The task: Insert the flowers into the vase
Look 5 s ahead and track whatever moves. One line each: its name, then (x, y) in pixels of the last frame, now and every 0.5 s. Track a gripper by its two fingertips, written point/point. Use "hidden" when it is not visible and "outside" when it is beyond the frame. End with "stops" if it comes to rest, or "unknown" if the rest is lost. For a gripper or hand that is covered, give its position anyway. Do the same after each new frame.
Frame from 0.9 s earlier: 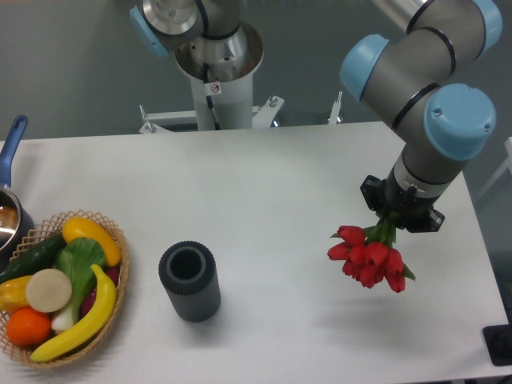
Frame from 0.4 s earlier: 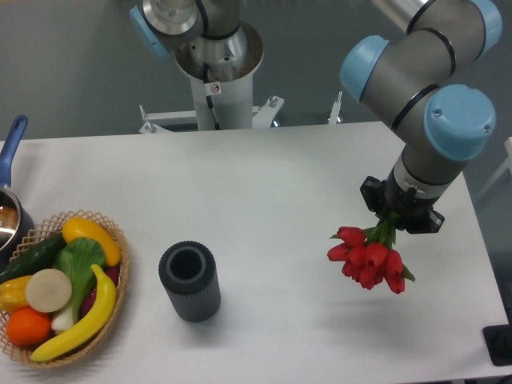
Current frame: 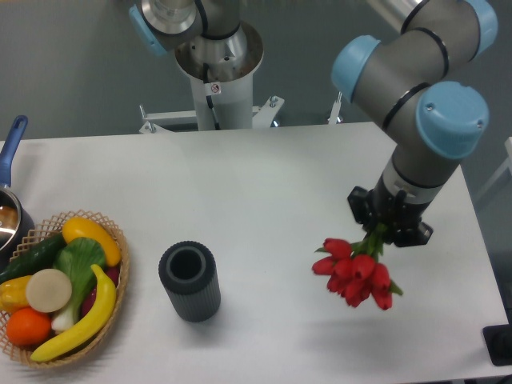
red tulip bouquet: (358, 266) (321, 307) (284, 322) (257, 301) (230, 285) (186, 272) (164, 266) (154, 257) (151, 244) (164, 240) (175, 240)
gripper: (372, 241)/(372, 241) (332, 284)/(332, 284) (284, 304)/(284, 304) (257, 290)/(256, 289) (222, 288)/(216, 281) (183, 285)/(175, 275) (166, 281)/(158, 269) (159, 274)/(151, 262) (153, 259)/(147, 247) (173, 259)/(165, 246) (180, 261)/(170, 244)

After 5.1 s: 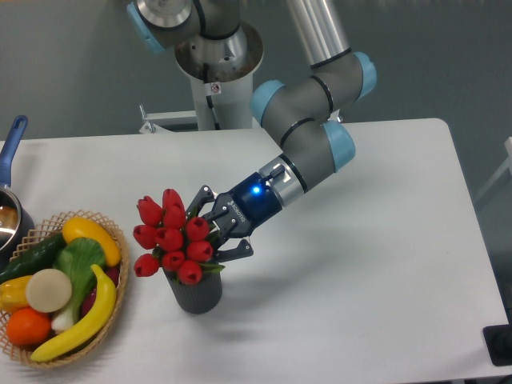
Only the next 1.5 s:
gripper: (186, 263)/(173, 244) (214, 268)/(186, 229) (261, 254)/(223, 215) (380, 248)/(329, 225)

